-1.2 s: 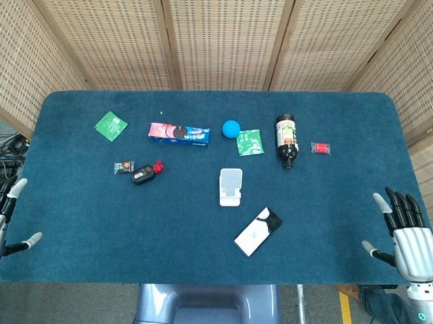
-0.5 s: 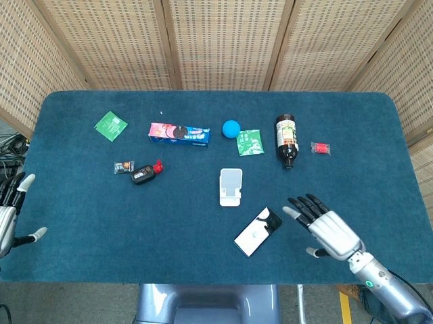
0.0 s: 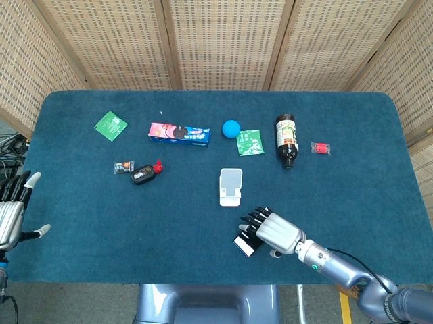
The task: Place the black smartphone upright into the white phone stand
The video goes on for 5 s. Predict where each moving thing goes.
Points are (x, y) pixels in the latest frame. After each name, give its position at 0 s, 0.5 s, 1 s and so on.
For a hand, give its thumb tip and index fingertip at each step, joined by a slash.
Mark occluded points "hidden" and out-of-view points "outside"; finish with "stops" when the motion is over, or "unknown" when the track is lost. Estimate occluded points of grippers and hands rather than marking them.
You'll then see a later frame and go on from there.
black smartphone: (258, 232) (258, 232) (258, 232) (260, 229) (256, 201) (239, 180) (234, 178) (235, 179) (232, 179) (230, 178) (230, 174)
right robot hand: (271, 253)/(240, 227) (267, 251)/(236, 228) (266, 251)/(237, 229) (263, 243)/(239, 226) (259, 211)/(233, 203) (254, 188)/(222, 181) (249, 182)/(219, 175) (250, 182)/(221, 173) (247, 181)/(218, 175) (245, 181)/(214, 179) (247, 182)/(213, 180)

